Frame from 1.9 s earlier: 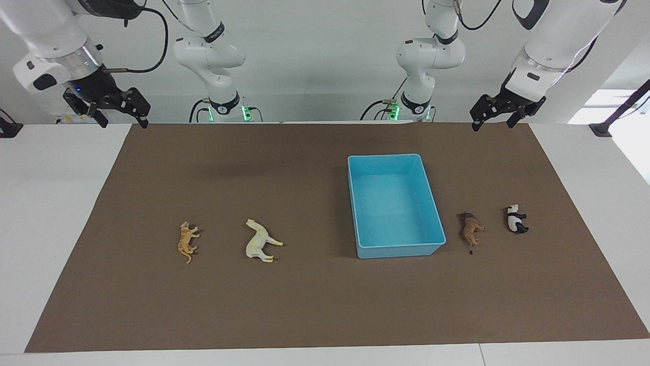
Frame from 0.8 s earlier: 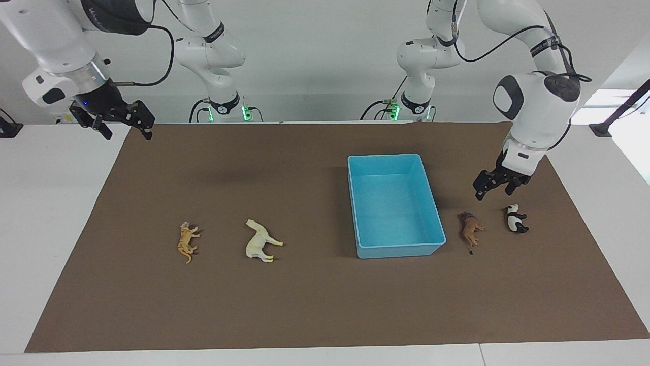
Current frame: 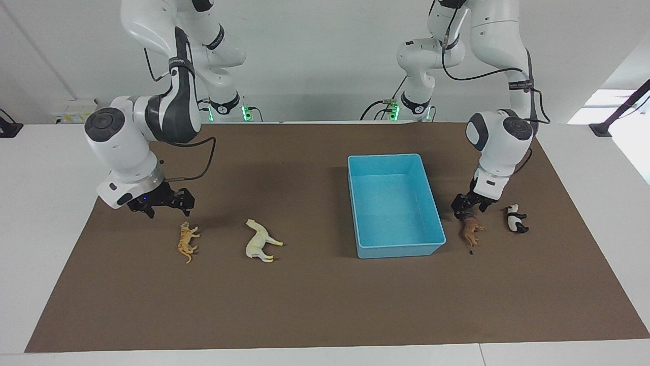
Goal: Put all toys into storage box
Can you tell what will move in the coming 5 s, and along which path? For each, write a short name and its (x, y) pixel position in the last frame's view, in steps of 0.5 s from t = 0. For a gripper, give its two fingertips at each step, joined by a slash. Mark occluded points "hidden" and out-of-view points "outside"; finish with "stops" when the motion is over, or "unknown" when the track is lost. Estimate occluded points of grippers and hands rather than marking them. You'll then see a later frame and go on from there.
orange toy tiger: (187, 240) (187, 240) (187, 240) (186, 240) (184, 242) (183, 242) (179, 240) (238, 217) (313, 197) (370, 190) (381, 205)
brown toy lion: (470, 228) (468, 225) (461, 215) (428, 205) (397, 192) stops
black and white toy panda: (516, 220) (516, 220) (516, 220) (516, 220) (516, 220) (516, 220) (516, 220) (516, 220) (517, 220) (522, 217) (498, 203)
robot's left gripper: (459, 217)/(482, 211) (465, 224)/(478, 221) (472, 216)/(484, 213) (421, 186)/(433, 183) (419, 185)/(445, 177) (506, 204)/(536, 198) (517, 224)/(546, 220) (507, 228)/(534, 225) (512, 229)/(526, 228) (520, 227)/(535, 225) (495, 218)/(509, 214)
robot's right gripper: (153, 215)/(186, 214) (167, 238)/(198, 234) (171, 243)/(202, 239) (174, 242)/(201, 238) (176, 244)/(188, 243) (176, 245)/(187, 243) (172, 242)/(184, 241) (205, 219)/(217, 217) (311, 198)/(324, 196) (367, 198)/(377, 195) (377, 197)/(392, 194)

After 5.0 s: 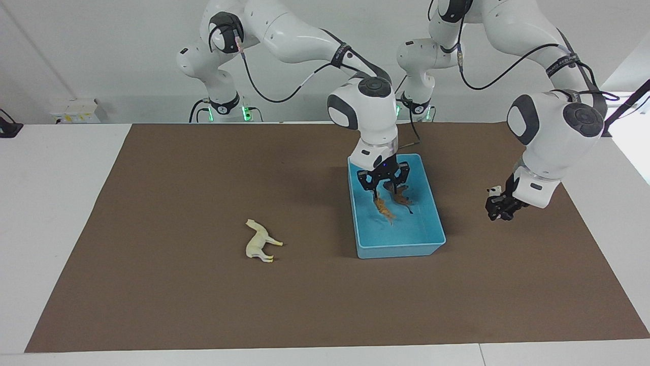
orange toy tiger: (382, 205) (380, 210) (379, 210) (368, 210) stops
cream toy horse: (260, 241) (260, 241) (260, 241) (260, 241) (260, 241) (258, 241) (253, 242) (254, 236) (325, 206) (362, 195) (393, 194)
black and white toy panda: (497, 202) (464, 186) (394, 208) stops
robot's left gripper: (494, 217)/(508, 213) (460, 201)/(472, 196) (405, 201)/(422, 194) (436, 175)/(461, 164) (459, 146)/(491, 140) (478, 144)/(509, 140) stops
robot's right gripper: (377, 197)/(393, 194) (354, 196)/(385, 195) (283, 229)/(315, 234) (249, 237)/(278, 246) (240, 235)/(267, 244) (241, 238)/(267, 246) (246, 244)/(258, 247) (247, 239)/(260, 242) (312, 211)/(326, 212) (377, 190)/(391, 188) (380, 194)/(404, 192)

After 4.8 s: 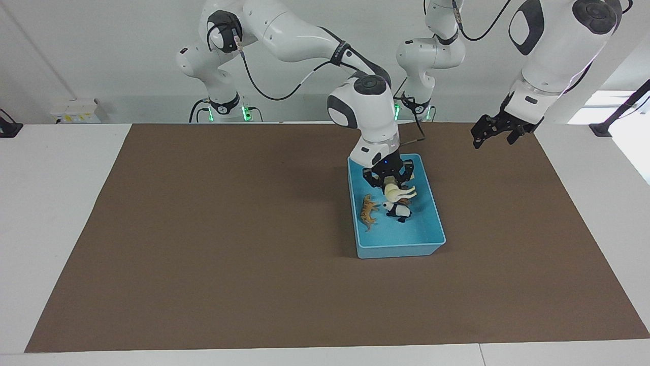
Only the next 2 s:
cream toy horse: (395, 187) (390, 208) (382, 217) stops
robot's right gripper: (384, 194)/(400, 192) (367, 192)/(399, 193) (219, 213)/(256, 214) (151, 209)/(189, 209) (115, 163)/(151, 161)

